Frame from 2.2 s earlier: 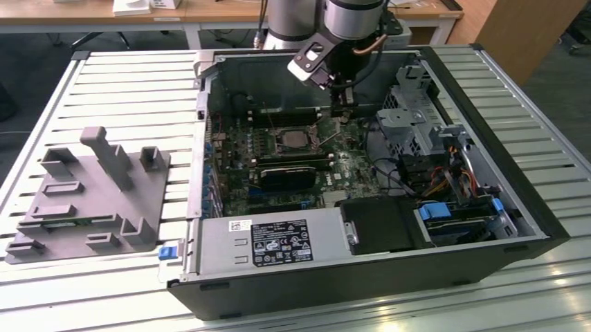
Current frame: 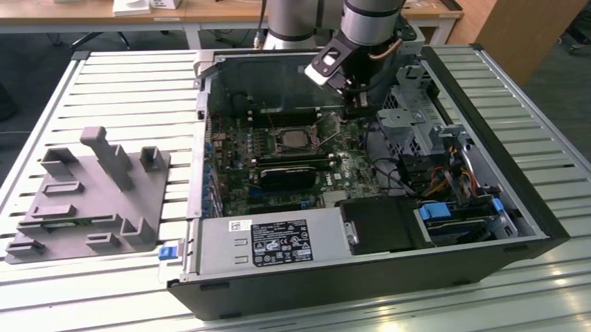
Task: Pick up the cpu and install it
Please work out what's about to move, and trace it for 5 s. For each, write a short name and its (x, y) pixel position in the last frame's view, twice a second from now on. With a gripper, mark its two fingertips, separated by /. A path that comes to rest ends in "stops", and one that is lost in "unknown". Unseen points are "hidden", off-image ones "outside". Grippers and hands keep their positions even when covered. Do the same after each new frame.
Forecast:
gripper: (347, 123)/(347, 123) (348, 125)/(348, 125) (348, 127)/(348, 126) (347, 128)/(347, 127) (345, 128)/(345, 128) (342, 128)/(342, 128) (339, 128)/(339, 128) (338, 128)/(338, 128) (336, 129)/(336, 128) stops

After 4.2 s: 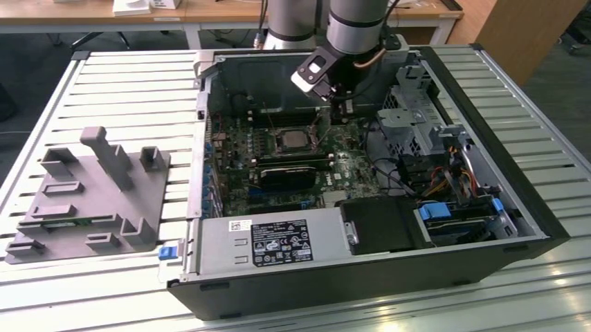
metal CPU socket load plate: (319, 127) (319, 127) (318, 127) (317, 126) (314, 126) (311, 127) (308, 127) (307, 128) (305, 129) stops
gripper: (335, 129)/(335, 128) (333, 129)/(333, 129) (332, 129)/(332, 129) (329, 129)/(329, 129) (326, 129)/(326, 129) (323, 130)/(323, 130) (320, 130)/(320, 130) (316, 131)/(316, 130) (309, 132)/(309, 132) (304, 134)/(304, 133) (304, 134)/(304, 134)

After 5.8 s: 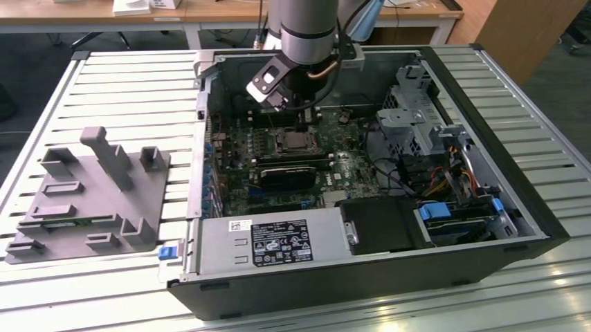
gripper: (302, 137)/(301, 136) (298, 139)/(298, 139) (291, 141)/(291, 141) (289, 142)/(289, 142) (288, 144)/(288, 144) (288, 145)/(288, 145) (288, 146)/(287, 146) (288, 146)/(288, 146) (289, 144)/(289, 144) (289, 140)/(289, 140) (292, 140)/(292, 140)

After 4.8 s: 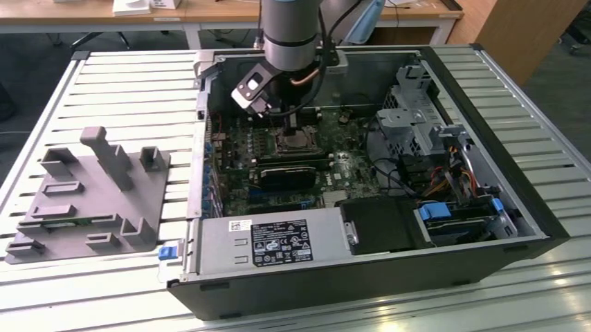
gripper: (290, 140)/(290, 140) (293, 140)/(293, 140) (296, 140)/(296, 139) (297, 140)/(297, 139) (298, 139)/(298, 139) (298, 139)/(298, 139) (298, 138)/(298, 138) (298, 136)/(298, 136) (298, 130)/(298, 129) (299, 122)/(299, 122) (299, 120)/(299, 119)

